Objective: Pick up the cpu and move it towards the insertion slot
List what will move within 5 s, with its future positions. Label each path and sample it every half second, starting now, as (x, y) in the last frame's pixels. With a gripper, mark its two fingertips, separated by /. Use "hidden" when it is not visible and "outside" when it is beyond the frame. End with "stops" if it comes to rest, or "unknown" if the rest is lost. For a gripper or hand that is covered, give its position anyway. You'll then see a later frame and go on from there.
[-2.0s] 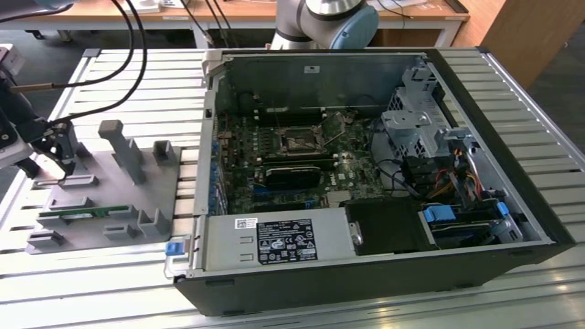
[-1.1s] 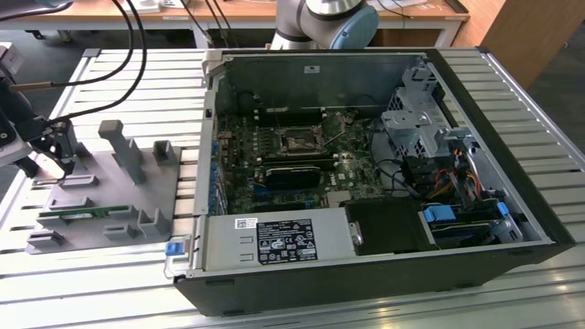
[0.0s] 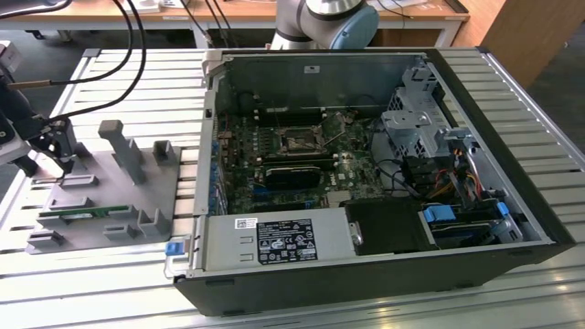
silver square CPU: (48, 169) (47, 168) (46, 167) (44, 165) (42, 164) (42, 163) (41, 162) stops
gripper: (33, 173)/(68, 169) (32, 172)/(67, 168) (30, 170)/(66, 167) (28, 169)/(65, 165) (27, 168)/(64, 164) (26, 167)/(63, 163) (25, 166)/(62, 162) stops

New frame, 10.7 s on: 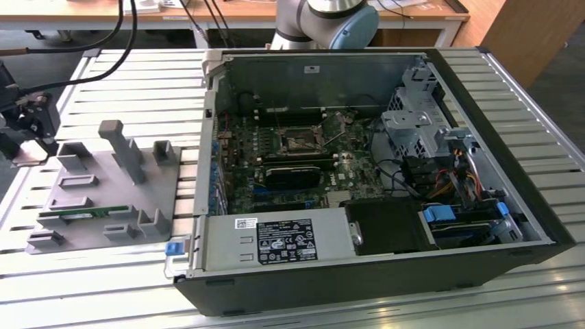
silver square CPU: (30, 154) (30, 153) (29, 152) (28, 152) (28, 151) (27, 151) (27, 150) (25, 148) (23, 146) stops
gripper: (12, 156)/(52, 153) (11, 156)/(51, 152) (11, 155)/(51, 151) (10, 154)/(50, 151) (9, 154)/(50, 150) (9, 153)/(49, 150) (7, 153)/(48, 149) (6, 151)/(47, 147) (4, 149)/(46, 145) stops

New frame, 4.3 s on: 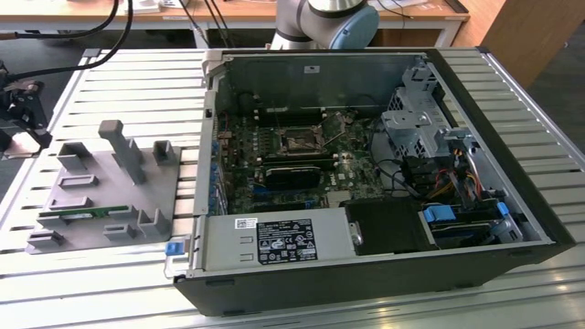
silver square CPU: (22, 145) (21, 145) (20, 143) (18, 142) (17, 141) (16, 139) (14, 137) (12, 135) (10, 134) (8, 131) (6, 127)
gripper: (3, 148)/(45, 144) (2, 147)/(44, 144) (1, 146)/(43, 143) (0, 144)/(42, 142) (0, 144)/(41, 140) (0, 142)/(40, 138) (0, 140)/(38, 136) (0, 138)/(36, 134) (0, 136)/(34, 133) (0, 134)/(32, 130) (0, 131)/(29, 127)

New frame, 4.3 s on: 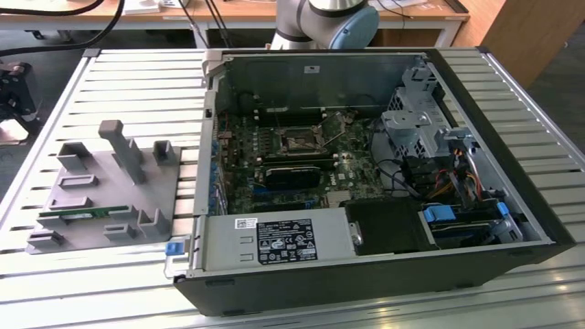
silver square CPU: (9, 133) (7, 129) (4, 125) (2, 122) (1, 118) (0, 114) (0, 111) hidden hidden hidden hidden
gripper: (0, 135)/(33, 132) (0, 132)/(30, 128) (0, 129)/(27, 125) (0, 125)/(25, 122) (0, 121)/(21, 118) (0, 117)/(18, 114) (0, 113)/(15, 110) (0, 107)/(9, 104) (0, 102)/(5, 99) (0, 97)/(1, 94) (0, 94)/(2, 92)

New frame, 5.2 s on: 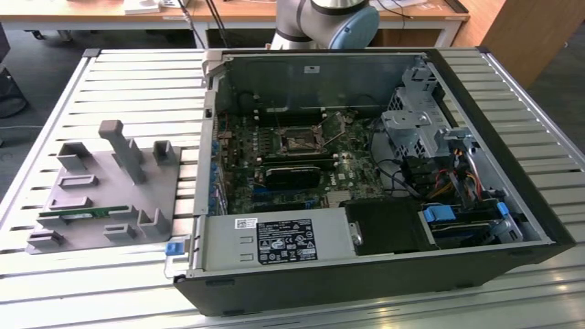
silver square CPU: hidden hidden hidden (1, 90) (3, 90) (7, 90) (11, 90) (17, 90) (22, 90) (26, 90) (29, 90)
gripper: (0, 93)/(2, 90) (0, 93)/(8, 90) (0, 93)/(14, 89) (0, 92)/(20, 89) (0, 92)/(26, 89) (0, 92)/(32, 89) (0, 92)/(37, 89) (1, 92)/(42, 89) (1, 92)/(47, 89) (4, 92)/(51, 89) (7, 92)/(55, 89)

